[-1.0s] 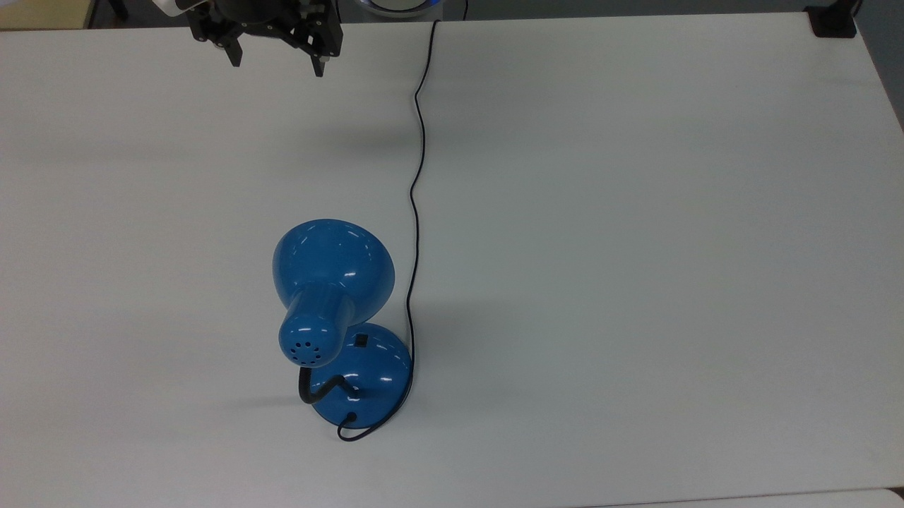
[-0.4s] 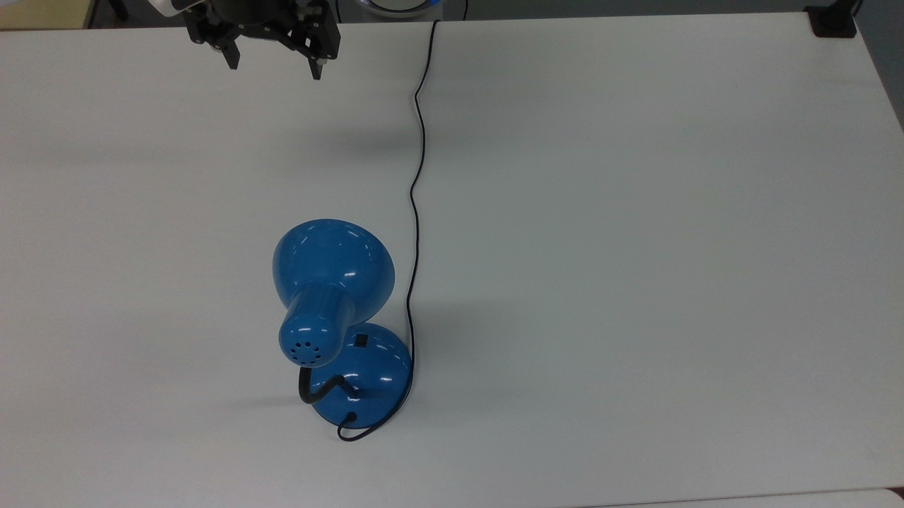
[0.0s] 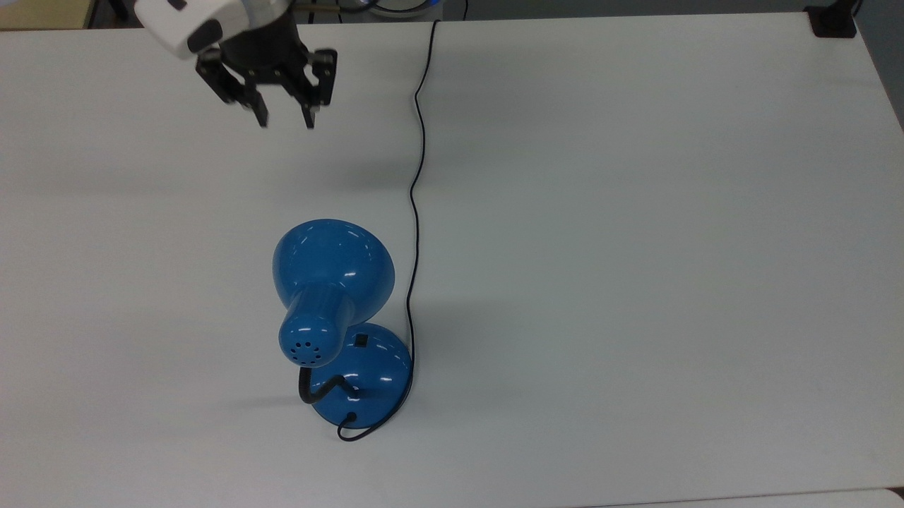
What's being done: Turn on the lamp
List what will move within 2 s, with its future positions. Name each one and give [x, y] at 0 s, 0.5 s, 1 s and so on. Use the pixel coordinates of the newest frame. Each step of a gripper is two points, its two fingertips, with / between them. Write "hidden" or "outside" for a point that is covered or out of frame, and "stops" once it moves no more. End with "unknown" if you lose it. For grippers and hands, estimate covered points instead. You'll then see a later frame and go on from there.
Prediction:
gripper: [264, 119]/[310, 120] [334, 265]/[335, 265] [358, 332]/[359, 332] [361, 348]/[361, 348] [364, 350]/[364, 350]

